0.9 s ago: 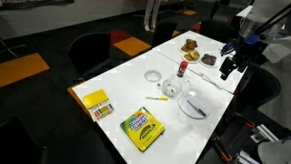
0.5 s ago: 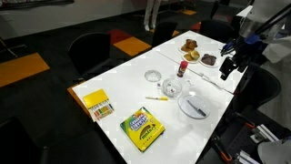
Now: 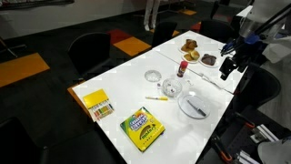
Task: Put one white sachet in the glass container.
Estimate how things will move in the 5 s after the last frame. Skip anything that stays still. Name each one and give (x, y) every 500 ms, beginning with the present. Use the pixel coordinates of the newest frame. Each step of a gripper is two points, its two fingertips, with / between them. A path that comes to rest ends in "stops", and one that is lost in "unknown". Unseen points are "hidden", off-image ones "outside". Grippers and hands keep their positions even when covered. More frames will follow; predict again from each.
gripper: (238, 70)/(223, 78) (238, 70)/(223, 78) (238, 70)/(223, 78) (237, 64)/(223, 72) (222, 50)/(213, 59) (206, 57)/(200, 64) (209, 64)/(201, 68) (208, 69)/(200, 72) (203, 72)/(196, 76) (200, 75)/(192, 79) (200, 75)/(191, 79)

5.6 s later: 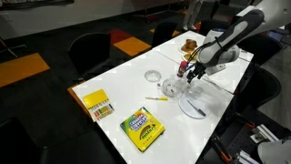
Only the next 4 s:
white sachet: (190, 82) (190, 82) (190, 83) (189, 83) (187, 80) (185, 77) (181, 80) (178, 83) (176, 86)
gripper: (198, 78)/(189, 82) (196, 81)/(187, 85) (192, 81)/(187, 84) (189, 82)/(188, 82) (188, 81)/(188, 81) (184, 74)/(183, 74) (173, 75)/(172, 75) (171, 82)/(170, 82) (178, 84)/(174, 85)

